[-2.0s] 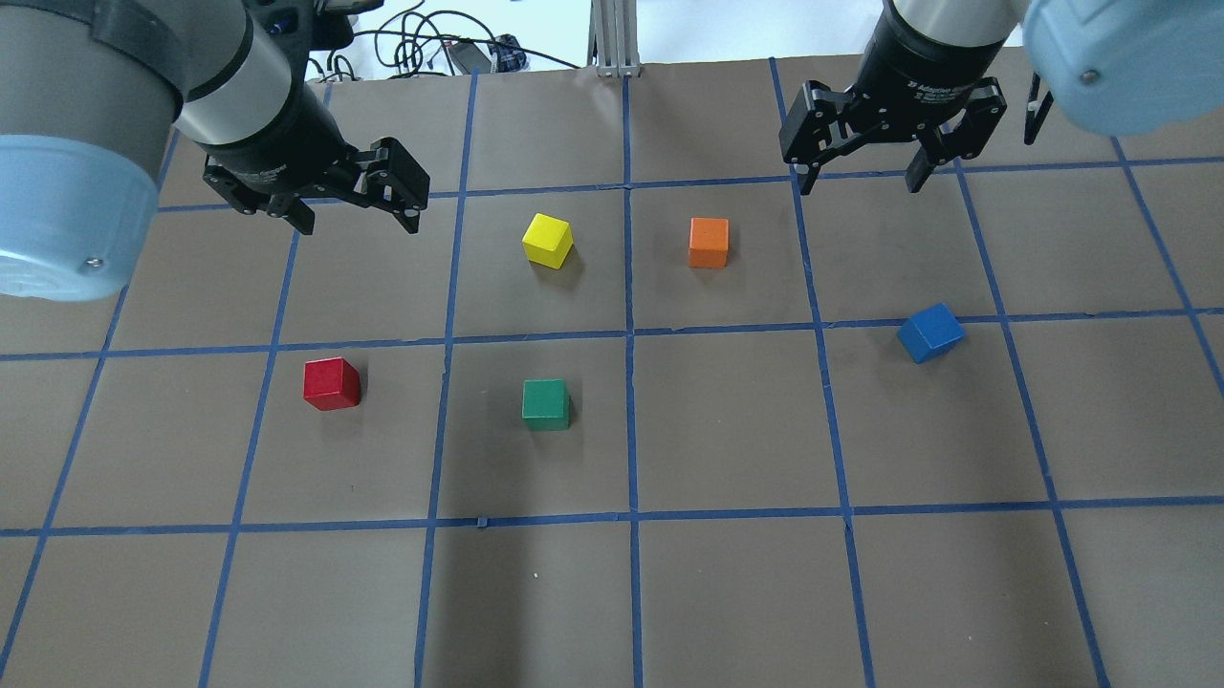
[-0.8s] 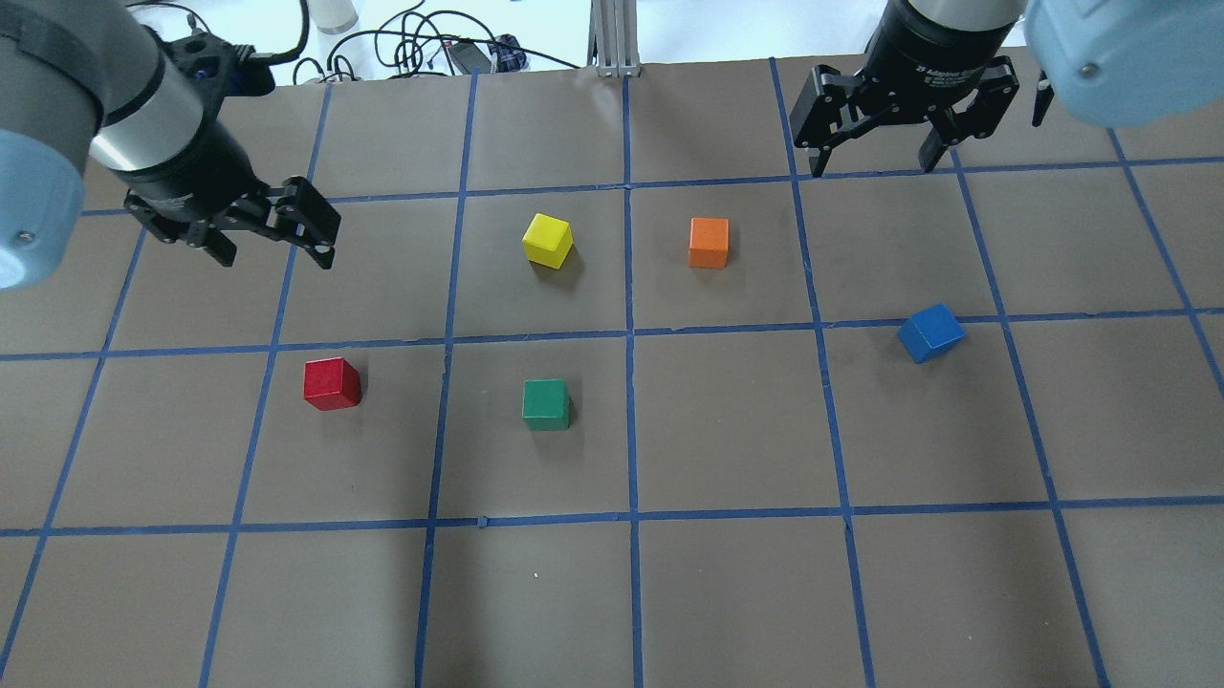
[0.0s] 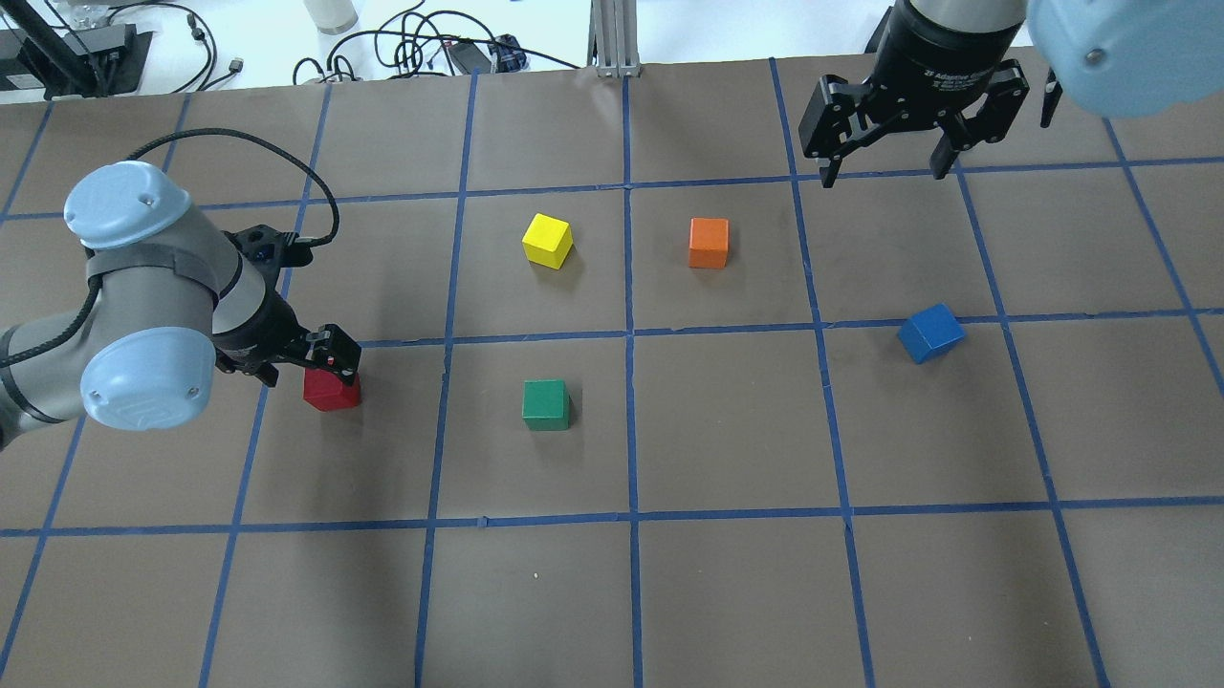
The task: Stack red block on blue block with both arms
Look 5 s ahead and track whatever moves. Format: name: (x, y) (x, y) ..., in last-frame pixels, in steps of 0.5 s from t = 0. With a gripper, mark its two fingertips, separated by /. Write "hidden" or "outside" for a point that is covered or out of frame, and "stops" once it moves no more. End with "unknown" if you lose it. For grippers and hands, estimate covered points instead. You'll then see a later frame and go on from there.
red block: (331, 384) (330, 386) (329, 387) (335, 367) (346, 329) (503, 284) (631, 310) (672, 343) (686, 360) stops
robot's left gripper: (277, 378)/(348, 377) (281, 381)/(349, 381) (289, 387)/(355, 387) (302, 386)/(341, 386) (326, 321)/(366, 323) (499, 275)/(540, 275) (626, 315)/(667, 316) (661, 357)/(701, 360) (651, 355)/(712, 359) (572, 306)/(644, 306) (435, 252)/(515, 248)
robot's right gripper: (829, 178)/(931, 170) (829, 179)/(931, 171) (830, 185)/(931, 176) (830, 189)/(931, 181) (830, 189)/(931, 181) (831, 189)/(932, 181) (835, 189)/(937, 181) (841, 188)/(942, 180) (840, 188)/(941, 180) (823, 203)/(922, 198) (753, 253)/(846, 251)

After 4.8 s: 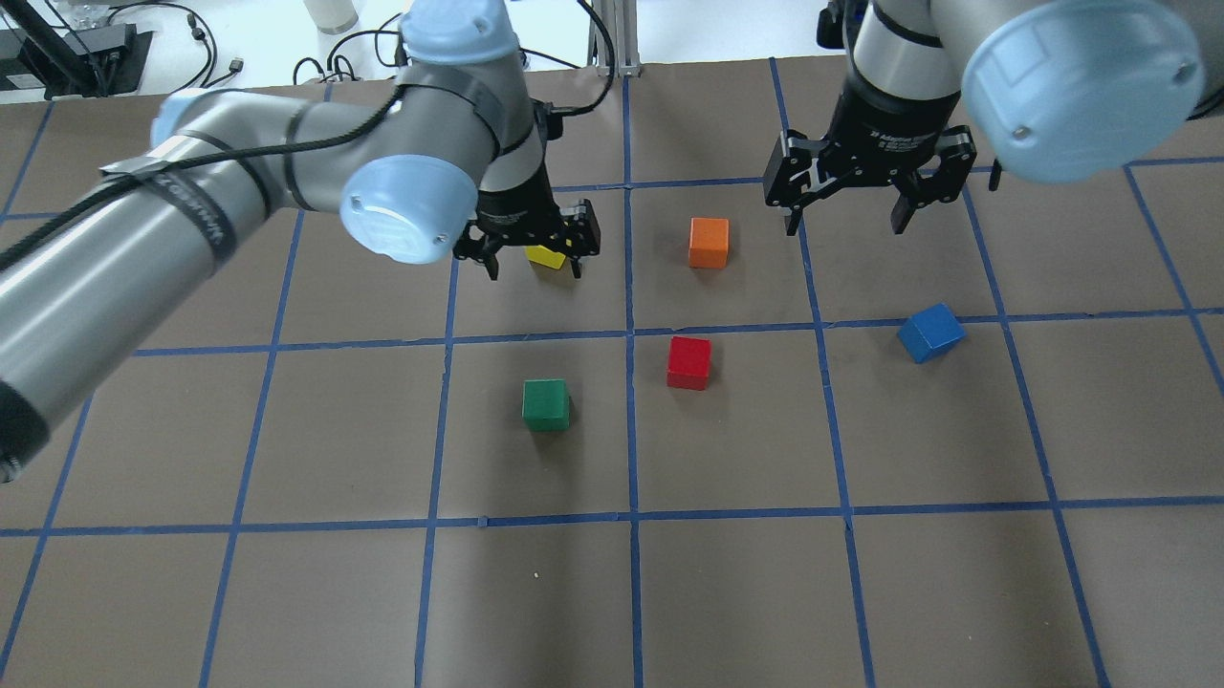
red block: (688, 363) (688, 363) (688, 363) (688, 363) (688, 363) (686, 362) (684, 361) (746, 335) (801, 312) (886, 310) (964, 308)
robot's left gripper: (500, 275)/(575, 272) (367, 238)/(455, 234) (290, 241)/(384, 241) (287, 259)/(381, 260) (290, 273)/(383, 275) stops
robot's right gripper: (797, 225)/(894, 224) (725, 290)/(811, 287) (700, 335)/(774, 338) (673, 343)/(743, 350) (663, 343)/(732, 353) (660, 347)/(724, 357) (667, 351)/(707, 358) (689, 329)/(730, 335) (805, 300)/(849, 301) (919, 294)/(962, 283) (939, 303)/(979, 289)

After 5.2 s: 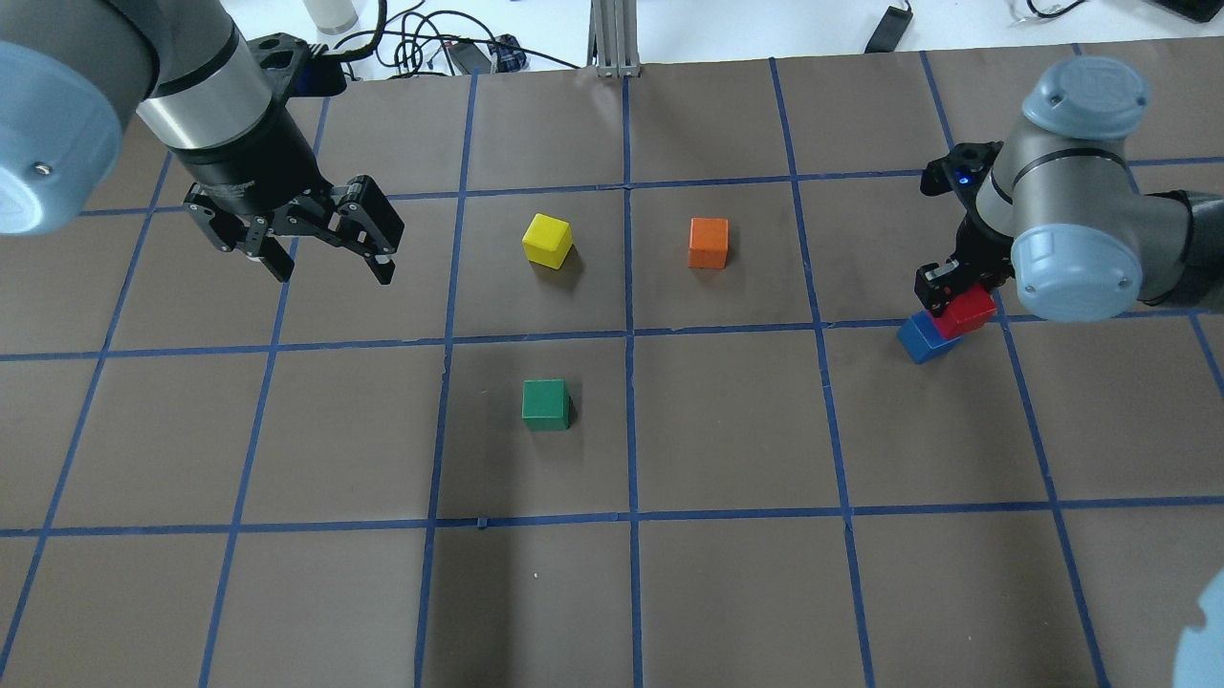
robot's left gripper: (293, 275)/(386, 276) (293, 275)/(386, 276) (292, 275)/(384, 276) (292, 274)/(385, 276) (292, 274)/(385, 275) (293, 273)/(385, 275) (293, 274)/(386, 275) (295, 274)/(387, 275) (296, 274)/(388, 275) (297, 271)/(391, 272) (291, 223)/(386, 227)
robot's right gripper: (937, 306)/(977, 292) (934, 316)/(973, 302) (927, 317)/(964, 302) (926, 310)/(963, 294) (923, 311)/(959, 295) (922, 312)/(959, 297) (918, 312)/(971, 289) (929, 268)/(997, 243) (855, 195)/(943, 183) (841, 176)/(938, 165) (837, 177)/(933, 167)

